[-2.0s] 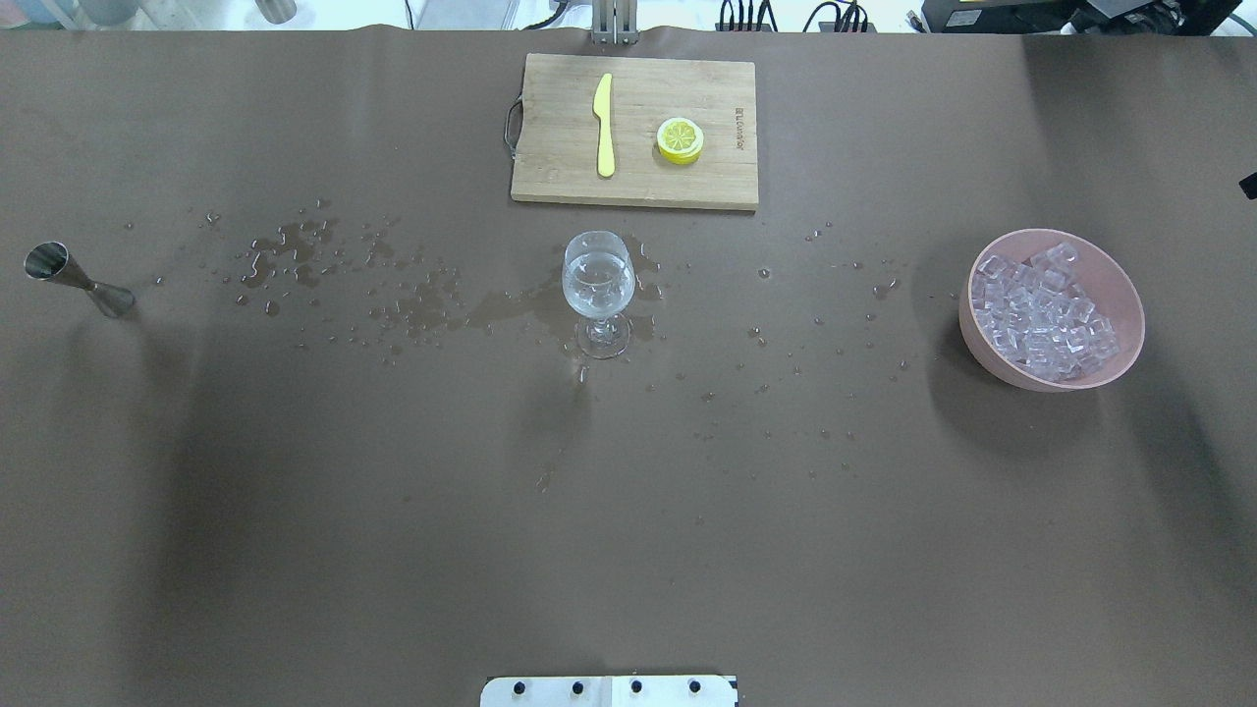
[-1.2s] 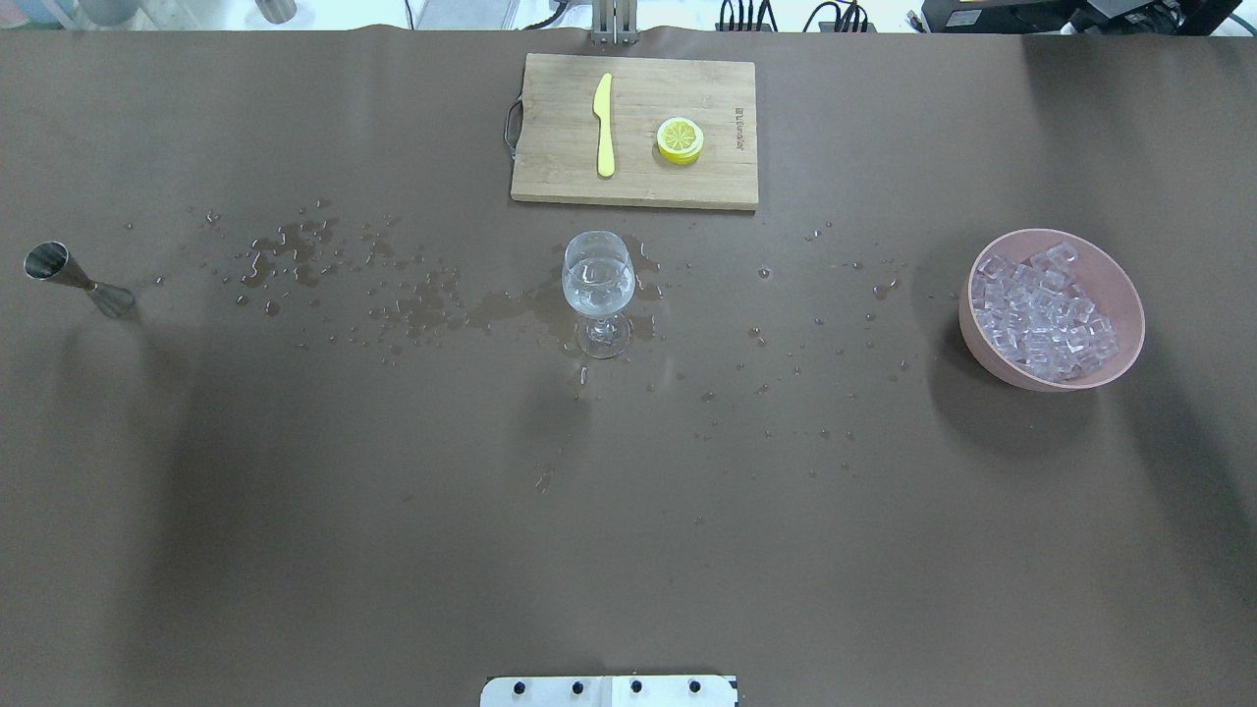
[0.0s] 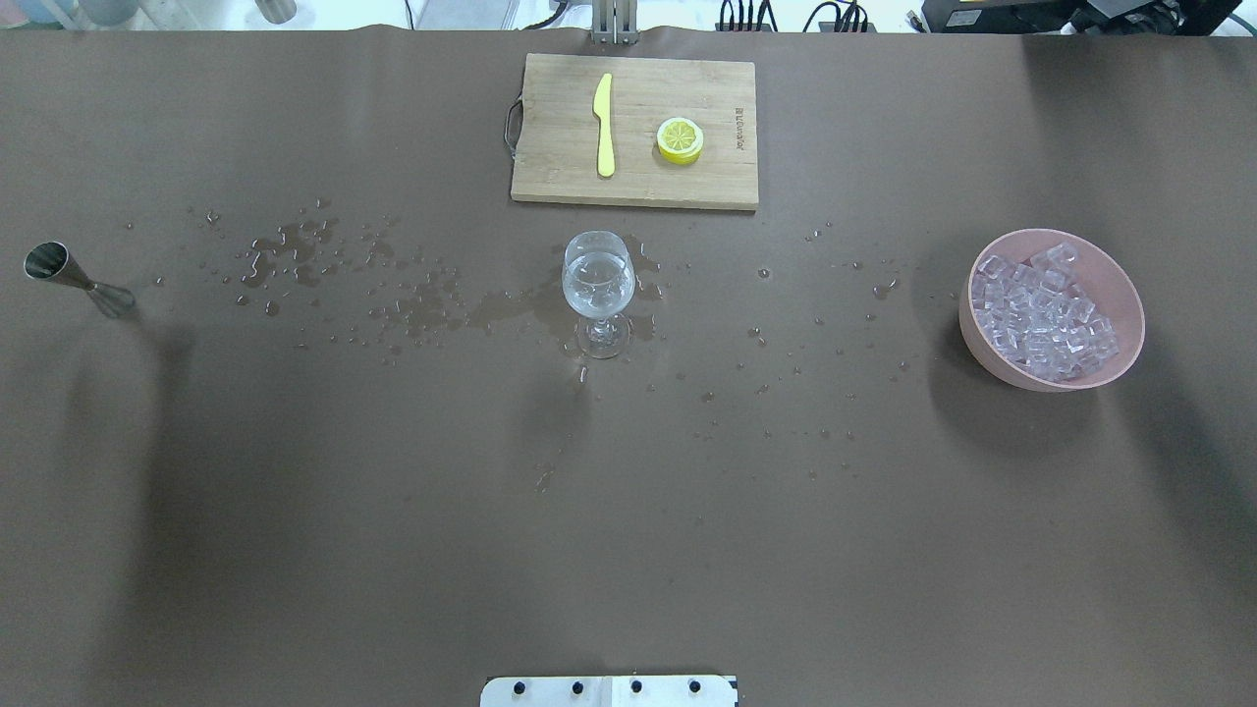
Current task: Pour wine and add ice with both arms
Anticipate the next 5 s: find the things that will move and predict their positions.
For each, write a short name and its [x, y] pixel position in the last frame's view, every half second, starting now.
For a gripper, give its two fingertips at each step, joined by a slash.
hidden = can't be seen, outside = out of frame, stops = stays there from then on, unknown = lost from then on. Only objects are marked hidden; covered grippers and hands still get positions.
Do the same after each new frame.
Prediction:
robot's left gripper: outside outside outside outside outside outside outside outside outside outside/[5, 270] outside/[56, 287]
robot's right gripper: outside outside outside [1253, 160]/outside [1253, 152]/outside [1252, 144]/outside [1252, 149]/outside [1244, 148]/outside [1238, 147]/outside [1236, 151]/outside [1232, 156]/outside

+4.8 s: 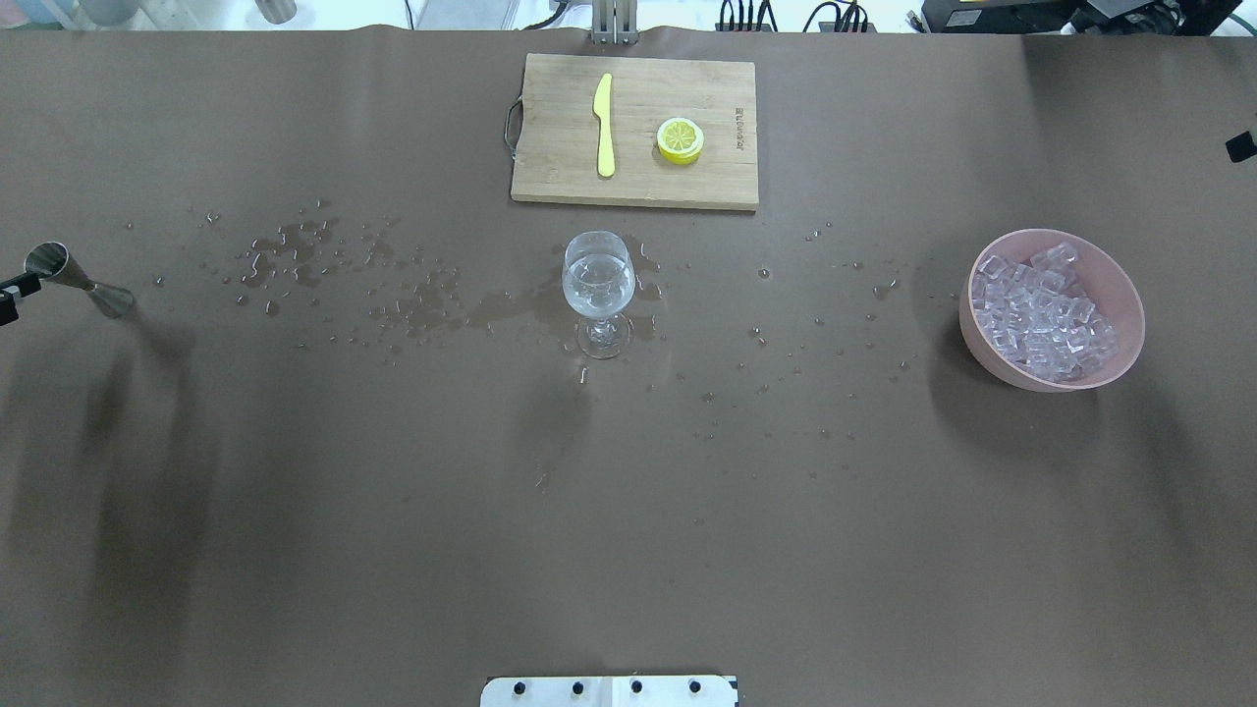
steel jigger: [79, 281] [79, 281] [79, 281] [79, 281] [82, 279] [99, 272] [158, 233] [240, 178] [386, 172] [483, 188] [516, 203]
robot's left gripper: outside/[37, 280] [3, 266]/[64, 288] [49, 264]/[110, 284] [78, 268]/[134, 288] [92, 276]/[121, 286] [112, 270]/[127, 276] [170, 239]/[185, 245] [255, 171]/[272, 178] [383, 162]/[402, 171] [481, 188]/[499, 200] [498, 206]/[515, 221]

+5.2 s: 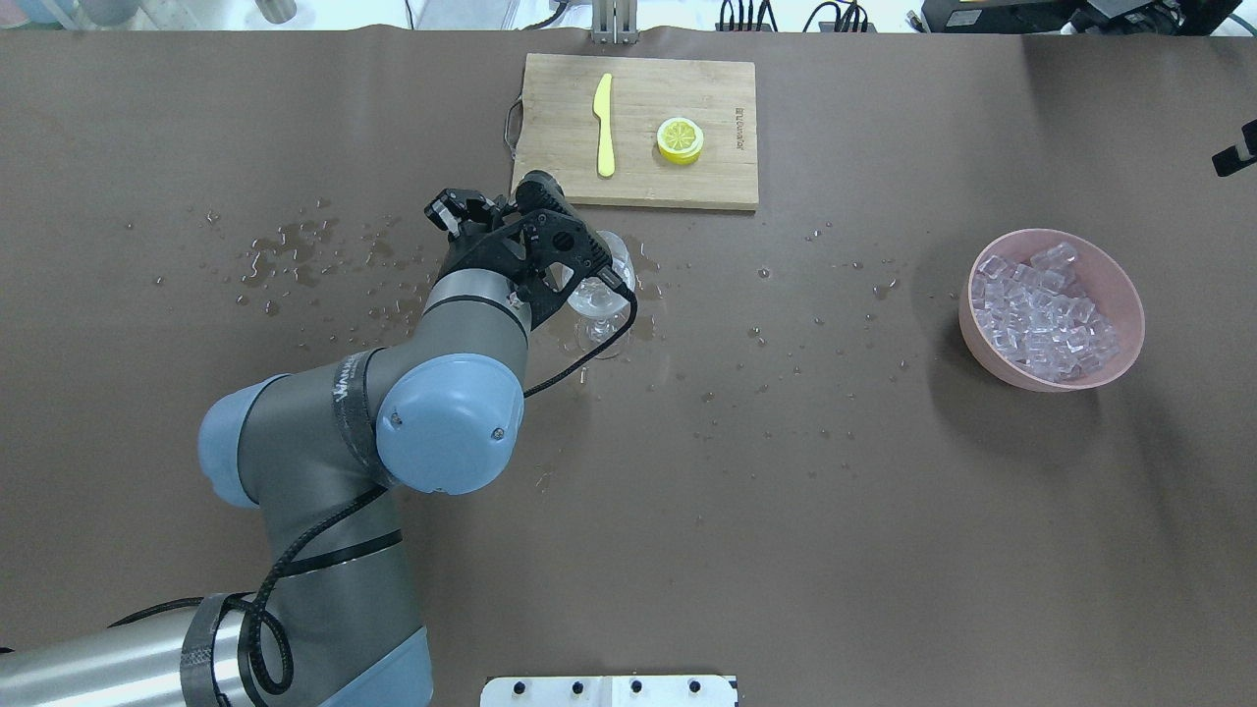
steel jigger: [517, 206] [517, 211] [515, 215] [518, 219] [515, 219] [510, 218] [518, 205] [495, 198] [390, 191] [206, 190] [103, 211]
robot's left gripper: [500, 206]/[515, 221] [501, 206]/[513, 223] [504, 207]/[514, 224] [508, 208]/[516, 227] [506, 206]/[511, 226] [501, 206]/[503, 227] [510, 194]/[511, 215] [481, 187]/[491, 207] [363, 180]/[381, 192] [210, 187]/[227, 194] [112, 215]/[128, 219]
robot's right gripper: [1220, 167]/outside [1217, 171]/outside [1214, 173]/outside [1207, 176]/outside [1204, 179]/outside [1200, 181]/outside [1195, 185]/outside [1190, 187]/outside [1184, 189]/[1251, 182] [1180, 186]/[1247, 179] [1160, 184]/[1227, 178]

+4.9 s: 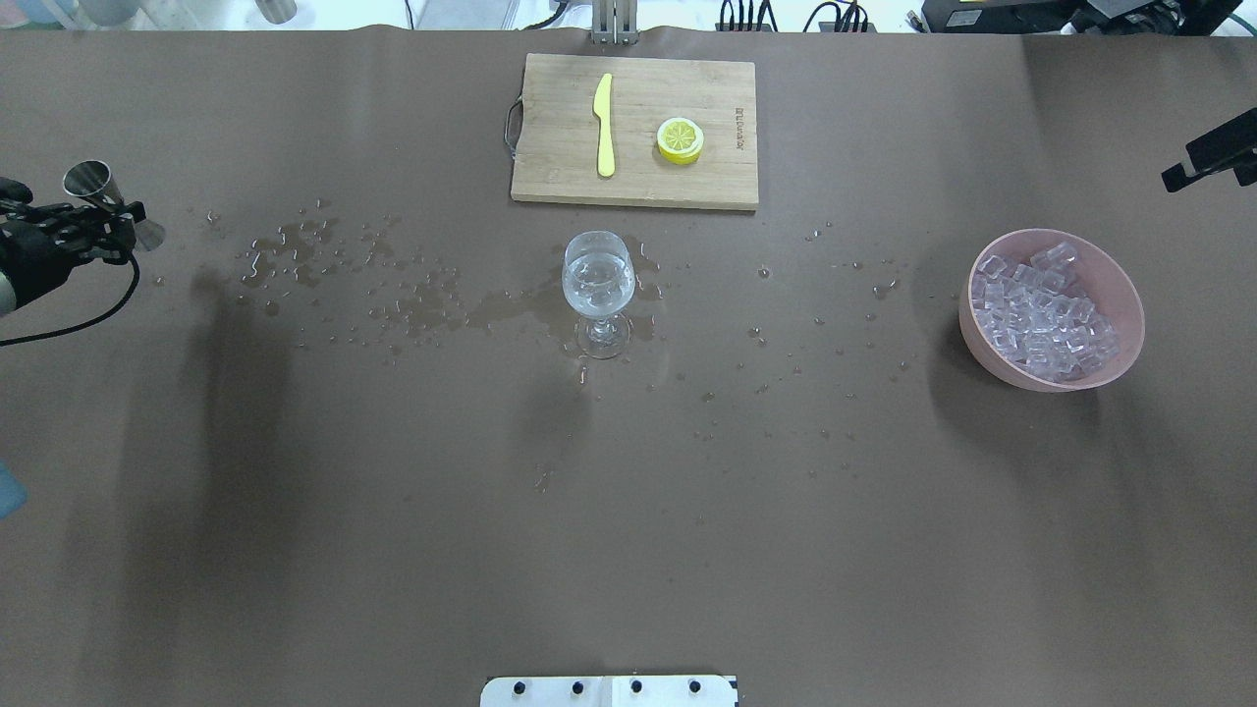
steel jigger: [112, 206] [72, 229] [77, 242] [79, 251] stops
robot's left gripper: [125, 208]/[141, 212] [85, 231]/[101, 235] [81, 240]/[96, 244] [63, 239]/[109, 250] [35, 240]/[101, 257] outside/[21, 214] outside stops
robot's right gripper: [1167, 184]/[1234, 178] [1139, 186]/[1206, 182] [1126, 193]/[1194, 186] [1124, 196]/[1193, 188] [1123, 196]/[1192, 189] [1104, 217]/[1174, 208] [1054, 278]/[1122, 269] [1004, 326]/[1067, 318] [1009, 332]/[1060, 323] [1017, 331]/[1047, 326] [1011, 298]/[1030, 295]

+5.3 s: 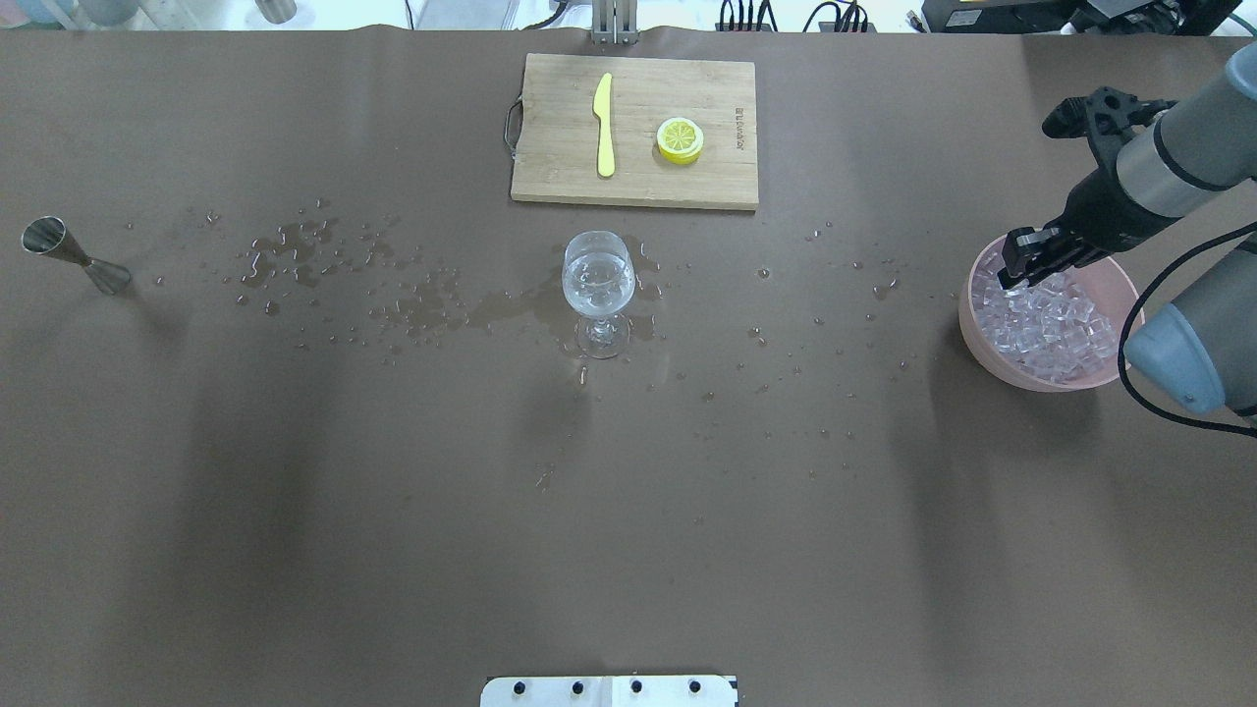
clear ice cube: [1015, 287] [850, 259] [678, 238] [612, 231] [603, 230] [601, 252] [599, 285] stops
robot's right gripper: [1000, 280]/[1019, 277] [856, 248]/[878, 250] [646, 231]/[670, 239] [593, 225]/[618, 235] [589, 224]/[613, 233] [567, 210]/[633, 235] [614, 203]/[702, 231] [955, 191]/[1034, 194] outside outside outside

